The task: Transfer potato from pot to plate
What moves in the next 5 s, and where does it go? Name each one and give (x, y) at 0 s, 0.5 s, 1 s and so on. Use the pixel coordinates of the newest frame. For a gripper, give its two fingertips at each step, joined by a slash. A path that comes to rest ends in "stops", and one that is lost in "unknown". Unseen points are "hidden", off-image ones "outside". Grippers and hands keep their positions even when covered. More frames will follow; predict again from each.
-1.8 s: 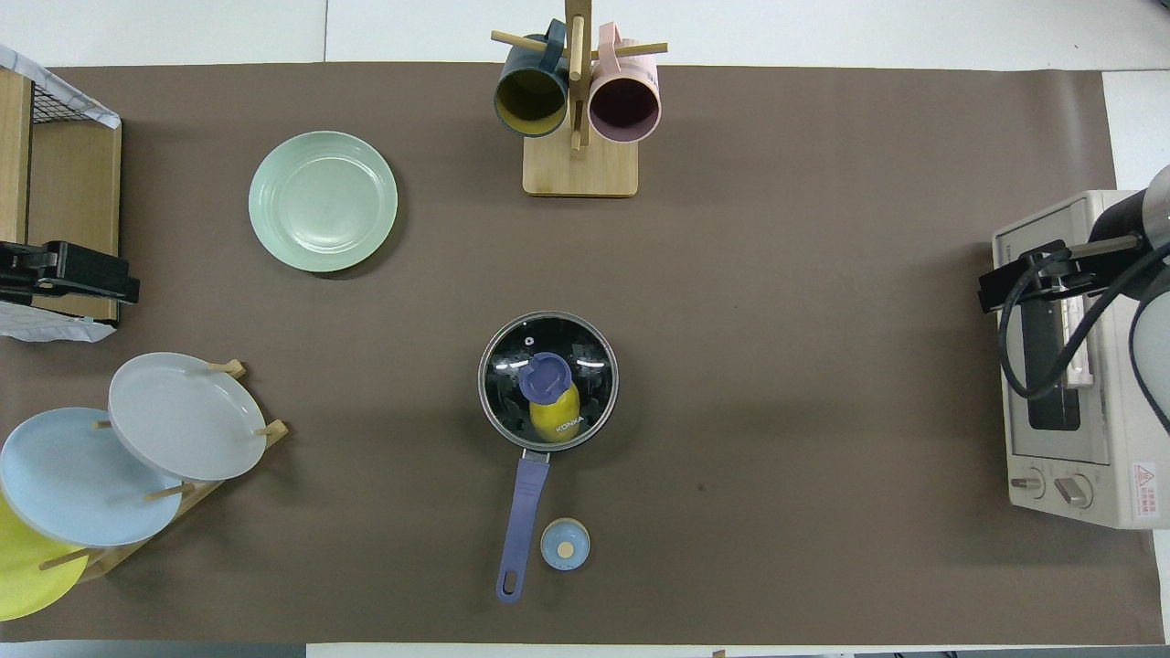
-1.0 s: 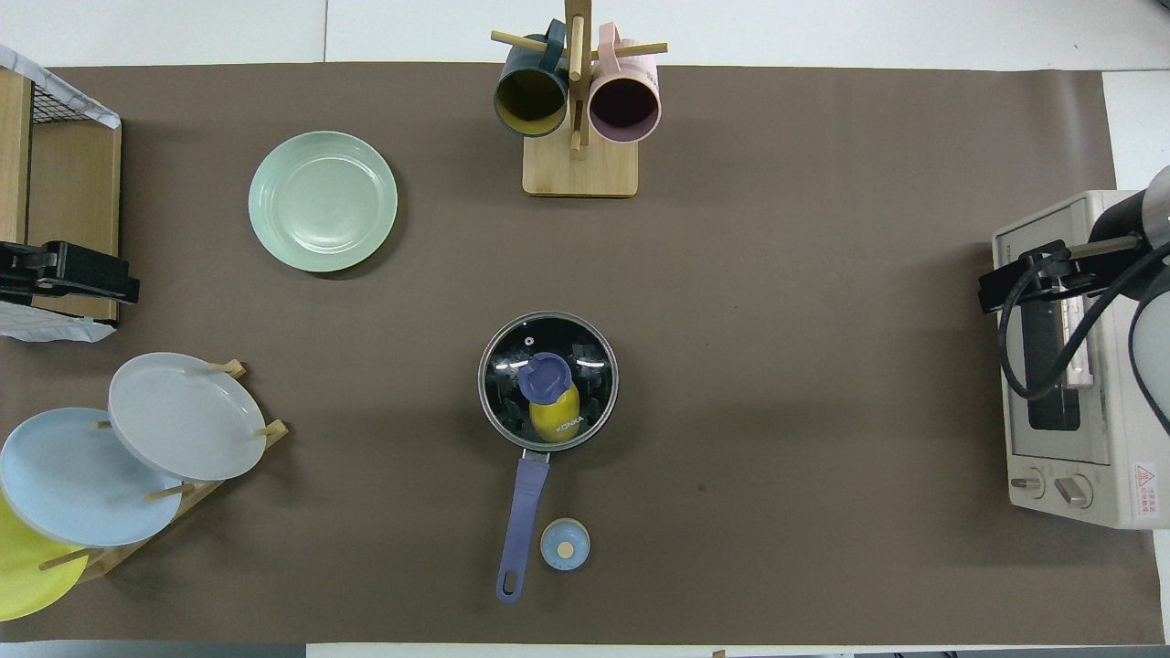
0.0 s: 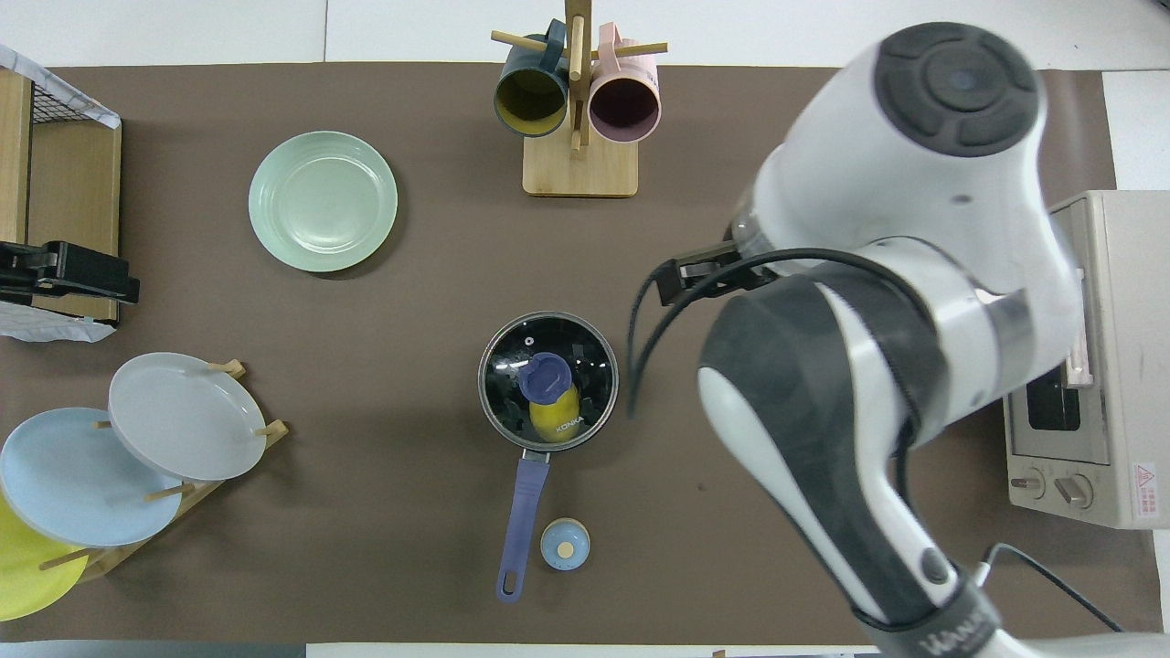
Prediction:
glass lid with blue knob: (548, 380) (548, 380) hidden hidden hidden (563, 360) (733, 279) (821, 283) (867, 308) (863, 322) (863, 322)
robot's left gripper: (125, 289)/(26, 292) (125, 289)/(26, 292) (125, 289)/(26, 292) (126, 289)/(27, 292) (126, 289)/(27, 292) (127, 289)/(28, 292) (212, 273)/(112, 284) (496, 317)/(414, 335) (584, 357)/(514, 373) (584, 381)/(518, 397) (588, 389)/(523, 406)
robot's right gripper: (776, 277)/(690, 297) (578, 333)/(500, 345) (570, 354)/(498, 367) (570, 373)/(510, 384) (568, 373)/(519, 382) (596, 342)/(546, 354) (761, 250)/(714, 269) (878, 267)/(838, 288) (898, 298)/(853, 322) (940, 239)/(862, 262) (1042, 264)/(944, 276)

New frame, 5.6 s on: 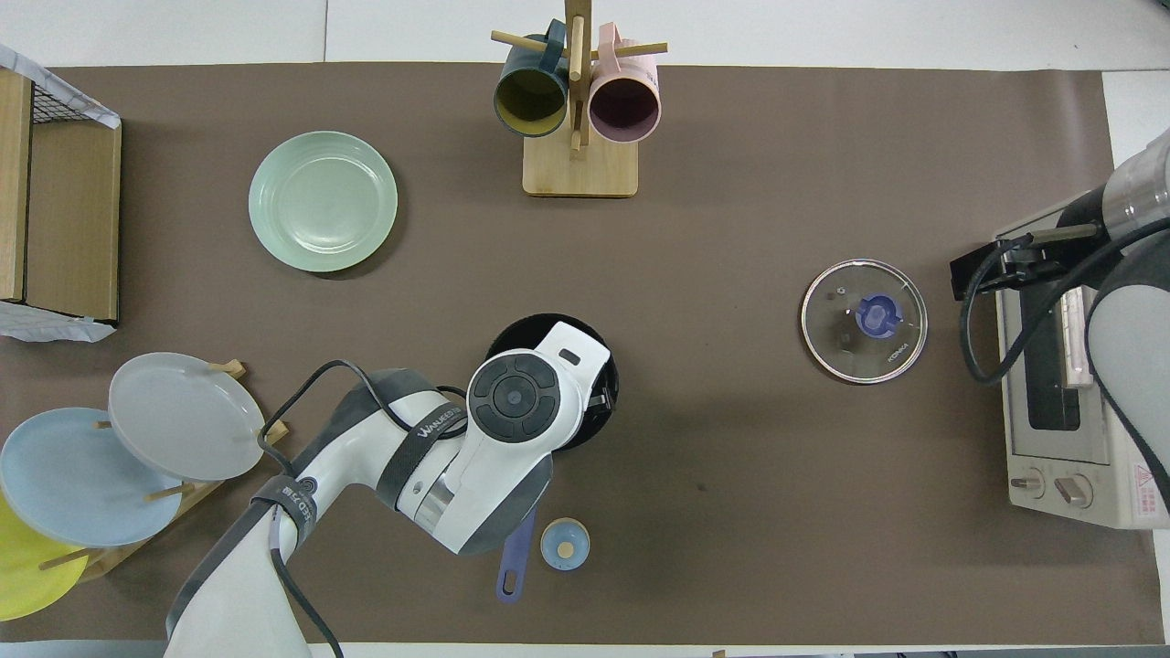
yellow potato: hidden hidden (554, 397) (409, 297) (313, 234) (303, 217) (314, 216) stops
robot's left gripper: (591, 403)/(527, 418) (579, 403)/(539, 413) (572, 379)/(530, 391) (430, 270)/(382, 285) (303, 216)/(261, 224) (326, 213)/(287, 216) (336, 217)/(288, 220) (278, 184)/(205, 191) (92, 237)/outside (124, 311)/(25, 325) (102, 302)/outside
robot's right gripper: (1057, 280)/(960, 289) (1056, 292)/(959, 301) (1060, 287)/(962, 296) (1063, 291)/(965, 299) (1066, 289)/(967, 298) (1102, 291)/(1003, 293) stops

